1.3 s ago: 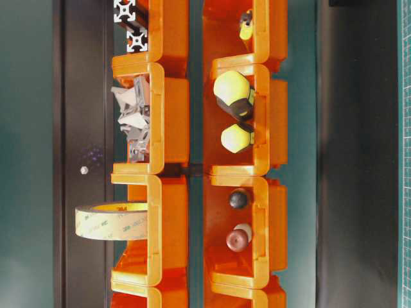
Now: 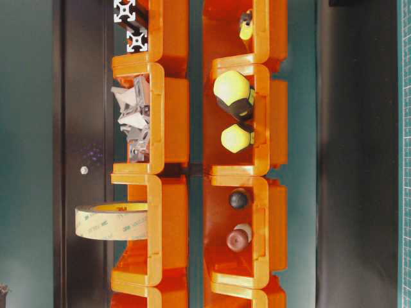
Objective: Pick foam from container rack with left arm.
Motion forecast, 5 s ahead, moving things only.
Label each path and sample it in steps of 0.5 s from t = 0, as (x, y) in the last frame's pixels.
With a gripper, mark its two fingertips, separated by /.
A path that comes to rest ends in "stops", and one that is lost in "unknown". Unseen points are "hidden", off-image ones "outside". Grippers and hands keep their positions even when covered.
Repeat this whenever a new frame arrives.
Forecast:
roll of foam tape: (120, 221) (120, 221) (117, 219) (114, 217) (111, 214) (45, 199) (31, 210) (161, 235) (256, 237) (265, 225) hidden
black robot gripper: outside (1, 243)/(64, 275) (20, 227)/(69, 258) (43, 206)/(77, 237) (67, 186)/(84, 216) outside outside (260, 261)/(279, 276) (266, 248)/(285, 262) (272, 229)/(290, 242) (283, 236)/(305, 259)

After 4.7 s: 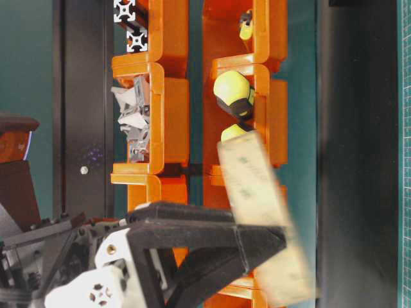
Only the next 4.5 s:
black robot gripper: (270, 225)/(287, 238) (293, 245)/(320, 275) (239, 283)/(260, 307) outside outside outside outside outside outside outside

